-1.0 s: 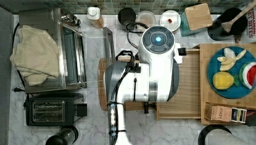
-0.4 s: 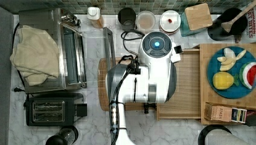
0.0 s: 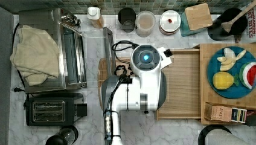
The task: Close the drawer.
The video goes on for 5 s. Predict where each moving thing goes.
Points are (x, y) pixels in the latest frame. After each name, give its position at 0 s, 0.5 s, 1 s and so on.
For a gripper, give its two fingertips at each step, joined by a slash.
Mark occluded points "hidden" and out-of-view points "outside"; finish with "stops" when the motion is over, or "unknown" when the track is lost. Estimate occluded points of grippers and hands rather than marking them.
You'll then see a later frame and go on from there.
wooden drawer with black handle: (178, 84) (178, 84) (178, 84) (178, 84) (178, 84) (181, 84) (188, 84) (203, 84) (219, 84) stops
gripper: (147, 73)/(144, 72) (131, 77)/(128, 76) (125, 77)/(122, 77) (131, 77)/(128, 77) (139, 81)/(136, 81) (146, 80)/(143, 80) (152, 79)/(148, 80) (172, 80)/(169, 80) (186, 81)/(183, 81) stops

